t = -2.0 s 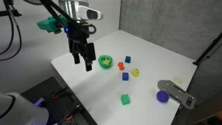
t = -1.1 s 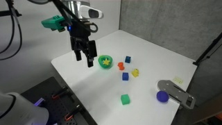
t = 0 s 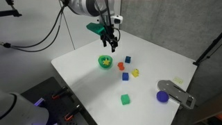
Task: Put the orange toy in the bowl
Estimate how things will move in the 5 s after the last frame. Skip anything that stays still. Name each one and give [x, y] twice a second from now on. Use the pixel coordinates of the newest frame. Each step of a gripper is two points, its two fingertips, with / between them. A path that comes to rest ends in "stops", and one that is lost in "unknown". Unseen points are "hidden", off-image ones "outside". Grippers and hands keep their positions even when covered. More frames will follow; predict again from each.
orange toy: [121, 66] [121, 66] [121, 66] [121, 66] [121, 66] [121, 66] [121, 66] [121, 66] [121, 66] [121, 66] [121, 60]
gripper: [113, 52]/[105, 47] [120, 49]/[112, 46] [128, 51]/[118, 48] [131, 56]/[121, 55] [129, 58]/[120, 58] [130, 57]/[120, 57] [127, 62]/[118, 62] [126, 64]/[118, 64] [125, 65]/[117, 65] [123, 67]/[118, 67] [124, 63]/[121, 63]

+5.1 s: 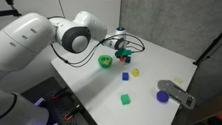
orange toy: [122, 58] [116, 52] [108, 54] [101, 56] [101, 59] stops
gripper: [124, 60]/[120, 60] [118, 54]/[114, 54] [109, 54]/[106, 54] [102, 58]/[99, 58] [102, 59]/[98, 59] [107, 57]/[98, 57] [114, 54]/[105, 54] [118, 58]/[108, 56] [119, 63]/[111, 58] [115, 63]/[109, 57] [112, 58]/[105, 52]

